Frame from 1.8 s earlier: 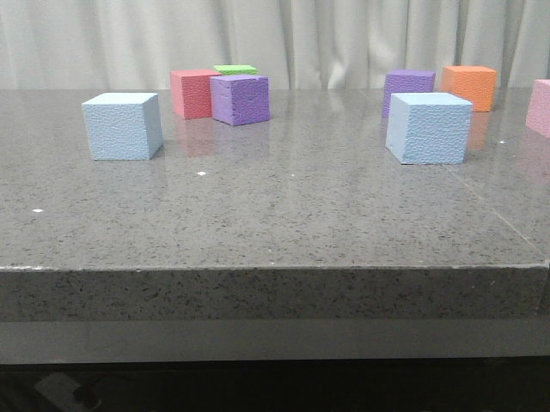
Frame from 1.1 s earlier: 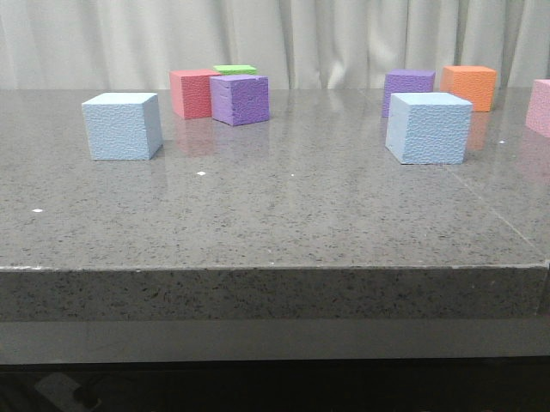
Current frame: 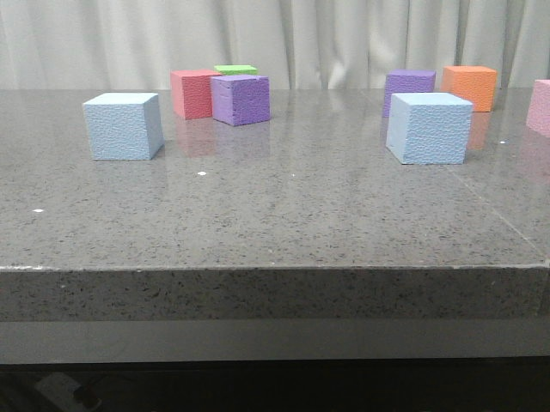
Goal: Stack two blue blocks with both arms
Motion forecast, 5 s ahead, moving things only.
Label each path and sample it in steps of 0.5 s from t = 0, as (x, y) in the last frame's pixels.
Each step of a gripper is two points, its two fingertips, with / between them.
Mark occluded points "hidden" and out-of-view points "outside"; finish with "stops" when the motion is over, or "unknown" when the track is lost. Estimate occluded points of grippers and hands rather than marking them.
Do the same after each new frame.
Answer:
light blue foam block: (429, 128) (429, 128) (429, 128) (429, 128) (429, 128) (429, 128) (429, 128) (429, 128) (381, 131) (322, 135) (291, 131)
robot's right gripper: outside outside outside outside outside outside (431, 29)/(497, 29) (392, 88)/(455, 86) (390, 130)/(435, 130) (296, 141)/(345, 139) (255, 124)/(317, 124)

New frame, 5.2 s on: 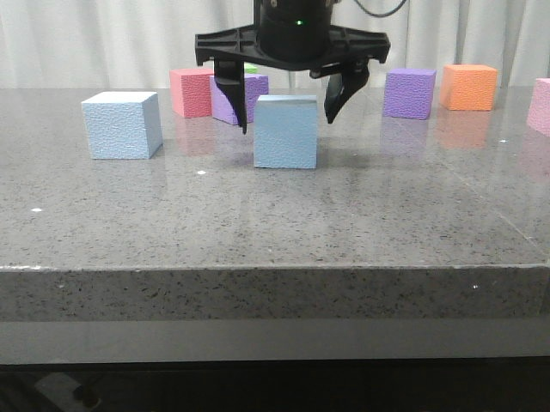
light blue foam block: (123, 125) (123, 125) (123, 125) (123, 125) (123, 125) (123, 125) (123, 125) (123, 125) (177, 101) (233, 75) (280, 54)
robot's left gripper: outside outside outside outside outside outside (54, 39)/(120, 46) (78, 94)/(135, 96) (100, 54)/(148, 56) outside (245, 11)/(298, 11)
robot's right gripper: (254, 119)/(318, 120) (326, 9)/(395, 4) outside outside stops

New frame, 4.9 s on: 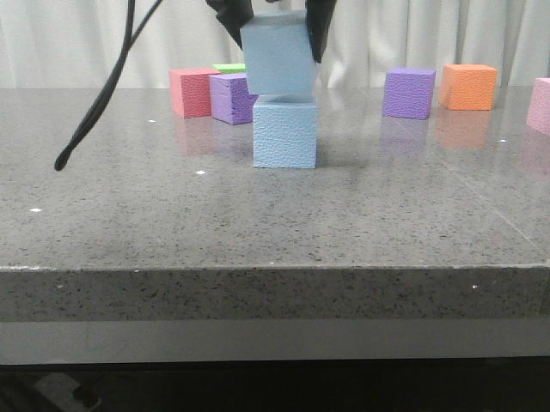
light blue foam block: (279, 53) (281, 59) (283, 65) (285, 71) stops
robot's left gripper: (243, 7)/(296, 7) (240, 11)/(304, 9) outside outside outside outside outside outside outside outside outside

